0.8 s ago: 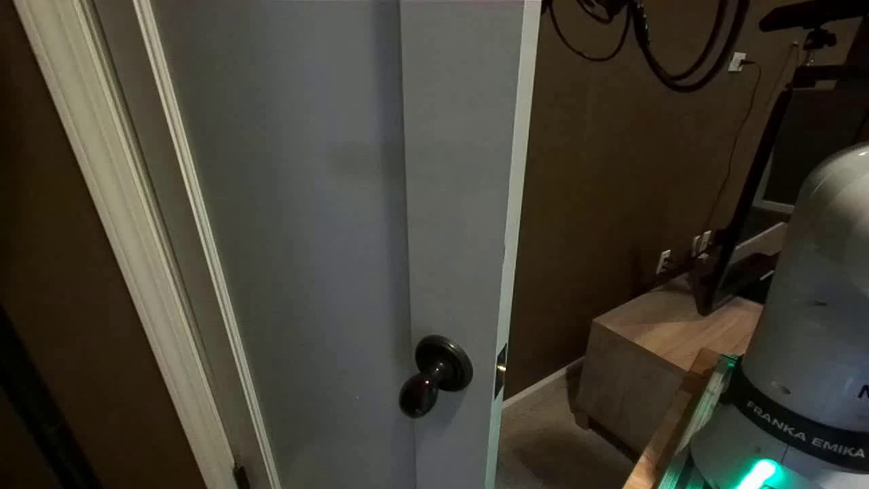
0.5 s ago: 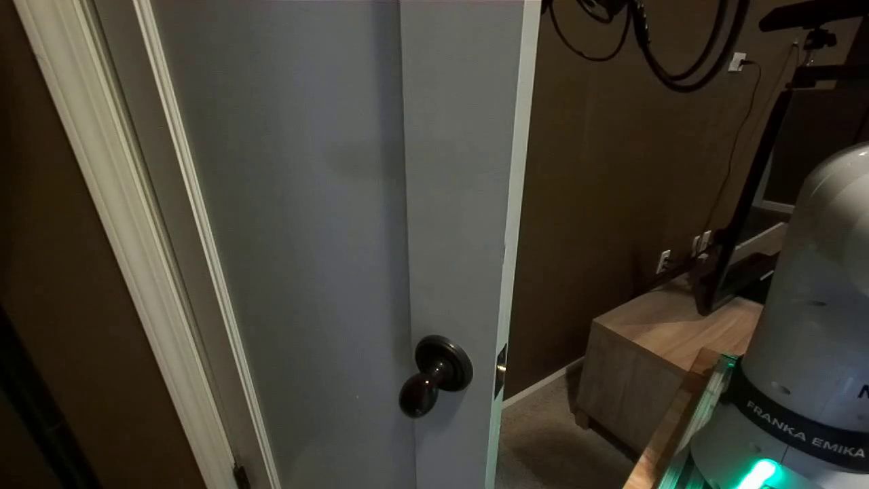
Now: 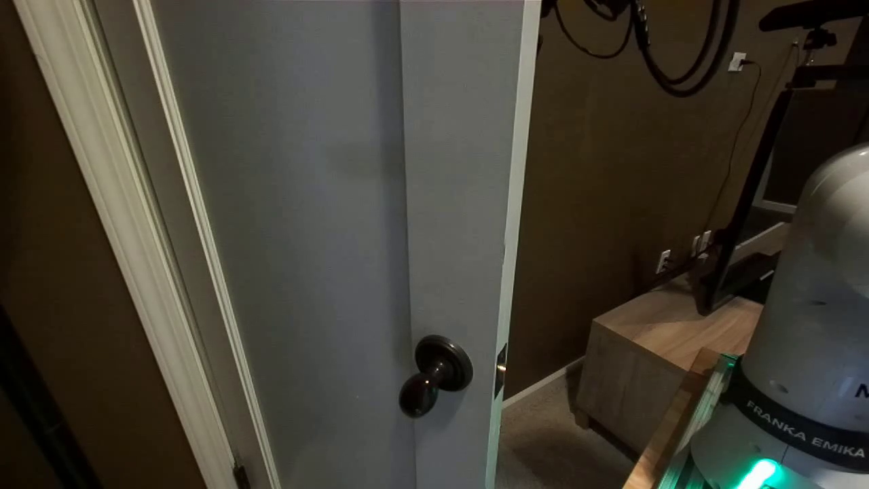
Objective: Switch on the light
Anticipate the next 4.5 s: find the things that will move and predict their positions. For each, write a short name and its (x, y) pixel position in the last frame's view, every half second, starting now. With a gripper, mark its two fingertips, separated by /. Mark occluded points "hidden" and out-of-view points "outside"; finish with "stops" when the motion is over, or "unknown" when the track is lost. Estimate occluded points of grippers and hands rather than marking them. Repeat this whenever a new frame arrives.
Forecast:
gripper: (501, 107)/(471, 95) (558, 108)/(532, 111) (553, 97)/(540, 102) (519, 101)/(518, 101) (505, 94)/(504, 94) (495, 91)/(494, 92) (494, 92)/(494, 92) (504, 102)/(502, 102) (519, 80)/(505, 83) (532, 53)/(508, 52)

